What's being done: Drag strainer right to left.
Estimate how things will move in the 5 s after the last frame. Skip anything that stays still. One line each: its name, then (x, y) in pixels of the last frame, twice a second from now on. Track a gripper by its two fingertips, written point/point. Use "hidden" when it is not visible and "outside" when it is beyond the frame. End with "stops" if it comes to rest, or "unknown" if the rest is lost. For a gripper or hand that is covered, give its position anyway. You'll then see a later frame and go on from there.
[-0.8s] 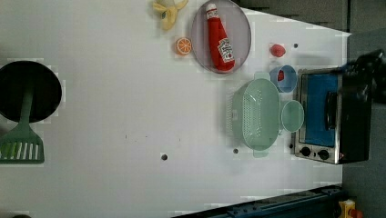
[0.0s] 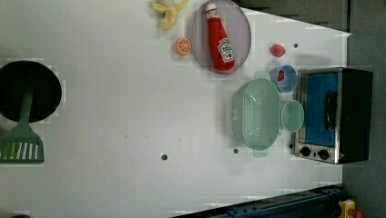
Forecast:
green oval strainer: (256, 114) (256, 114) (256, 114) (256, 114) (255, 117) (250, 118) (237, 115) (221, 117) (208, 115) (194, 111) (174, 115)
black robot gripper: outside outside (265, 105)/(275, 129) (252, 96)/(256, 122) (243, 105)/(243, 124) (238, 110)/(238, 125) (226, 108)/(227, 123) (207, 110)/(208, 125) (195, 109)/(197, 125) (180, 104)/(180, 120) (160, 110)/(161, 126)

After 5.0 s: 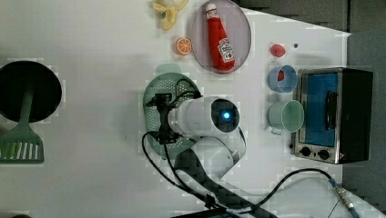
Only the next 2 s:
green oval strainer: (173, 116) (167, 115) (160, 115) (157, 114) (157, 114)
black robot gripper: (159, 110)/(159, 126) (151, 108)/(152, 125) (144, 107)/(145, 131) (147, 108)/(154, 137) (157, 111)/(168, 142)

